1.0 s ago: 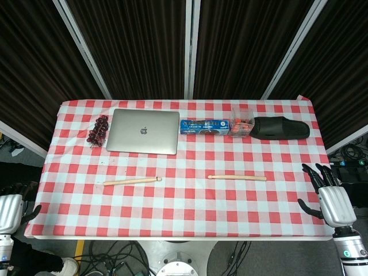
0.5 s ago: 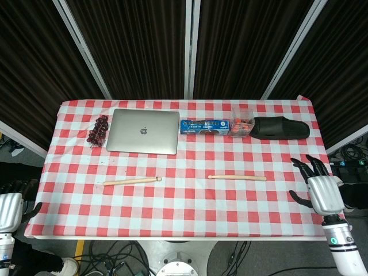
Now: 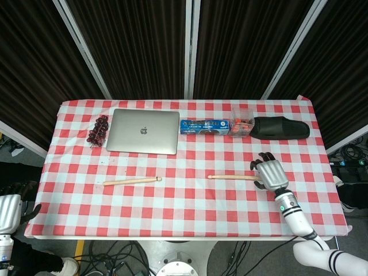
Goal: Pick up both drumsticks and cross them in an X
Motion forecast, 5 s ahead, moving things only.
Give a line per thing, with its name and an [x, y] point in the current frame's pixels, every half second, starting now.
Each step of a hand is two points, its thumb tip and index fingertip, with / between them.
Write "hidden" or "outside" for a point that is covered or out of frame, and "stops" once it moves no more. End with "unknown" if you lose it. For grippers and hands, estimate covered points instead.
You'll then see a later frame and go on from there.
wooden drumstick: [132, 181] [132, 181] [132, 181] [132, 181] [132, 181] [132, 181] [132, 181] [132, 177] [131, 174] [133, 165] [160, 161]
wooden drumstick: [237, 178] [237, 178] [237, 177] [238, 170] [244, 157] [248, 160] [248, 162] [248, 163] [250, 165] [236, 171] [195, 174]
left robot hand: [40, 205]/[35, 183] [41, 204]/[37, 182] [44, 203]/[39, 181] [73, 191]/[73, 175] [107, 185]/[108, 174] [114, 187]/[117, 176] [114, 187]/[116, 177] [114, 187]/[116, 178] [116, 186]/[116, 178] [120, 182]/[119, 175] [144, 177]/[142, 171]
right robot hand: [255, 182]/[251, 168] [252, 181]/[250, 174] [252, 181]/[250, 174] [255, 175]/[253, 168] [262, 163]/[260, 155] [265, 167]/[263, 159] [265, 169]/[263, 162] [265, 170]/[263, 163] [266, 172]/[264, 165] [251, 179]/[250, 172] [212, 180]/[210, 173]

